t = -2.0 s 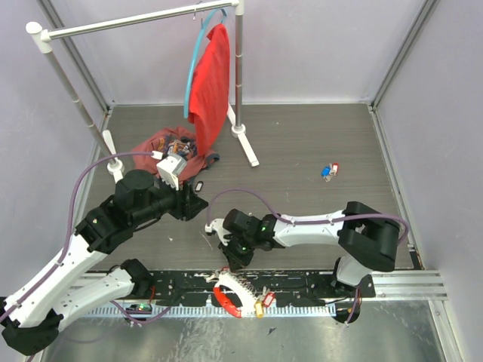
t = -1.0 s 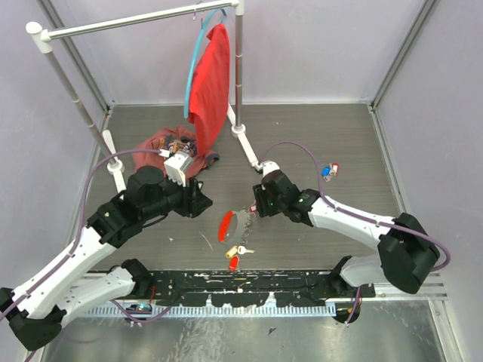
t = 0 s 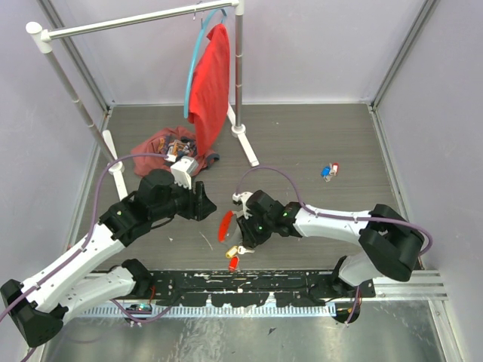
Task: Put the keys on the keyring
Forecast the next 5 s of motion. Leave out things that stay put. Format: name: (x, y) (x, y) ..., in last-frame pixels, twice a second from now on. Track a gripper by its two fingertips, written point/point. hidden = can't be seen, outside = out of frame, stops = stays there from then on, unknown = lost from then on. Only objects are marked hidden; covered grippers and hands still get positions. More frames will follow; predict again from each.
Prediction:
red-handled metal keyring holder with keys: (234, 232) (233, 232) (231, 232) (230, 232) (230, 227) (230, 222) (231, 205) (236, 179) (246, 167) (252, 169) (250, 170)
robot's left gripper: (203, 201)/(216, 206) (203, 201)/(216, 206) (203, 201)/(216, 206) (203, 201)/(216, 206) (203, 201)/(215, 206) (207, 199)/(216, 205) (207, 188)/(216, 196) (200, 165)/(214, 177) (221, 170)/(236, 188) (236, 166)/(251, 182) (252, 170)/(263, 184)
robot's right gripper: (245, 245)/(250, 241) (241, 244)/(245, 241) (239, 245)/(246, 240) (238, 245)/(243, 242) (238, 240)/(238, 240) (240, 222)/(240, 222) (237, 197)/(237, 197) (244, 167)/(244, 167) (263, 153)/(263, 153) (259, 158)/(259, 158) (260, 159)/(260, 159)

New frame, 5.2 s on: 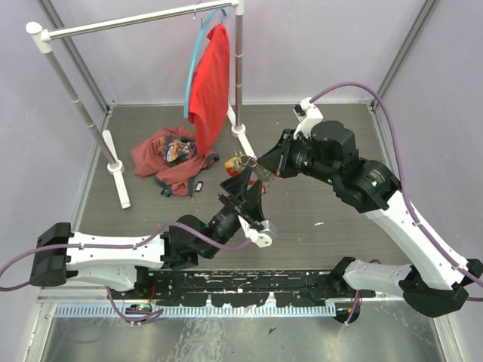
red-handled metal keyring holder with keys: (249, 171) (255, 171) (253, 172) (252, 173) (254, 173) (255, 173) (256, 173) (257, 173) (259, 174) (259, 176) (250, 179)
robot's left gripper: (251, 167)/(261, 179) (242, 162)/(256, 173) (247, 165)/(258, 175) (261, 175)/(269, 183) (260, 172)/(267, 179) (258, 168)/(265, 174) (257, 166)/(262, 170) (257, 165)/(260, 167) (258, 164)/(258, 164) (258, 163)/(258, 163) (243, 159)/(243, 159)
robot's right gripper: (260, 161)/(260, 161) (264, 163)/(264, 163) (264, 163)/(264, 163) (265, 163)/(265, 163) (266, 164)/(266, 164) (267, 164)/(267, 164) (267, 164)/(267, 164) (267, 165)/(267, 165) (266, 165)/(266, 165) (266, 167)/(266, 167) (271, 166)/(274, 165)

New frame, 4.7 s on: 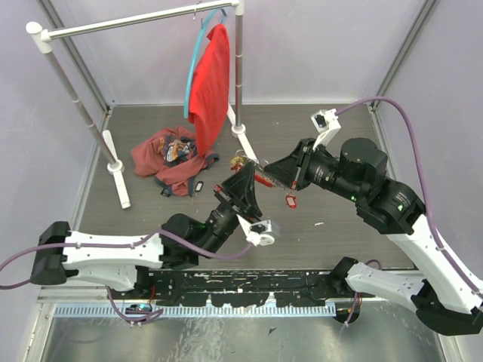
red-handled metal keyring holder with keys: (260, 175) (243, 181) (236, 191) (255, 211) (247, 209) (249, 214) (250, 210) (251, 214) (263, 206) (261, 220) (259, 224)
robot's left gripper: (253, 162)/(253, 162) (242, 163)/(242, 163) (237, 175)/(237, 175) (248, 197)/(248, 197) (249, 202)/(249, 202) (250, 201)/(250, 201) (252, 200)/(252, 200) (252, 201)/(252, 201) (241, 193)/(245, 207) (241, 199)/(247, 213) (248, 211)/(252, 223)
robot's right gripper: (267, 167)/(268, 167) (276, 170)/(284, 164) (277, 191)/(282, 179) (269, 203)/(269, 191) (257, 204)/(256, 192) (254, 207)/(253, 198) (253, 208)/(252, 201) (252, 205)/(252, 205) (265, 192)/(265, 192) (266, 214)/(266, 214) (264, 215)/(264, 215)

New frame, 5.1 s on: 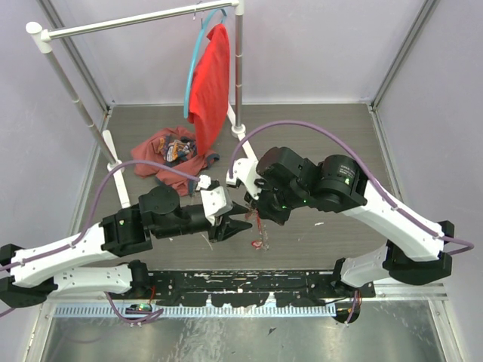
red-handled metal keyring holder with keys: (259, 225) (254, 225) (252, 229) (255, 230) (258, 225) (253, 220) (255, 223) (257, 226) (256, 225) (251, 221) (247, 216)
robot's left gripper: (249, 212)/(253, 224) (252, 214)/(254, 225) (248, 209)/(251, 218) (253, 217)/(254, 221) (254, 220)/(254, 220) (246, 215)/(246, 215) (242, 209)/(242, 209) (242, 211)/(242, 211) (242, 212)/(242, 212) (228, 203)/(229, 217) (231, 199)/(235, 213)
robot's right gripper: (262, 216)/(262, 216) (261, 218)/(261, 218) (257, 221)/(257, 221) (258, 220)/(258, 220) (258, 221)/(258, 221) (260, 211)/(262, 204) (246, 206)/(247, 201) (241, 212)/(241, 206) (240, 210)/(240, 210) (244, 208)/(244, 208) (244, 197)/(244, 197)

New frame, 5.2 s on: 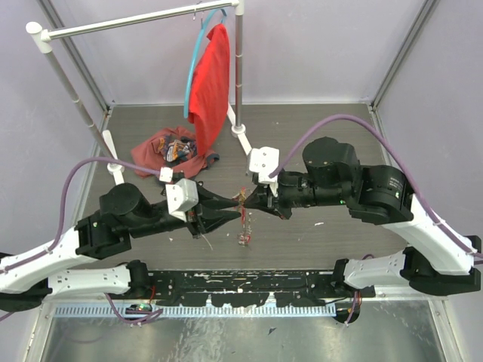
red-handled metal keyring holder with keys: (244, 214) (251, 224) (250, 229) (252, 225) (238, 216) (240, 217) (241, 219) (242, 221) (241, 223) (237, 219) (251, 213)
robot's left gripper: (240, 205)/(242, 213) (246, 209)/(248, 216) (250, 213)/(252, 219) (251, 215)/(251, 215) (236, 209)/(236, 209) (236, 208)/(236, 208) (237, 210)/(237, 210) (238, 212)/(238, 212) (238, 213)/(238, 213) (237, 205)/(238, 215) (227, 207)/(228, 224)
robot's right gripper: (245, 204)/(245, 204) (250, 211)/(250, 211) (250, 214)/(250, 214) (250, 215)/(250, 215) (266, 216)/(266, 204) (242, 212)/(242, 201) (239, 214)/(239, 208) (236, 214)/(236, 210) (235, 213)/(235, 213) (235, 207)/(235, 207) (247, 208)/(247, 208)

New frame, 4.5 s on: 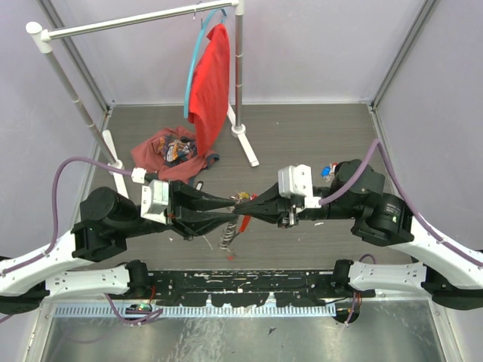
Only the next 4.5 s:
red-handled metal keyring holder with keys: (237, 219) (251, 213) (246, 218) (253, 223) (259, 220) (253, 221) (252, 221) (255, 220) (251, 221) (249, 223)
robot's left gripper: (237, 205)/(238, 215) (227, 207)/(228, 224) (226, 204)/(228, 227) (232, 199)/(234, 218) (242, 200)/(243, 216) (248, 207)/(248, 221) (251, 208)/(251, 218) (253, 210)/(254, 213) (253, 211)/(253, 211) (252, 216)/(252, 216)
robot's right gripper: (235, 207)/(235, 207) (247, 208)/(247, 208) (249, 211)/(249, 211) (258, 213)/(258, 213) (261, 212)/(261, 212) (257, 211)/(257, 211) (254, 211)/(254, 211) (251, 211)/(251, 211) (252, 214)/(252, 208) (274, 216)/(276, 206)

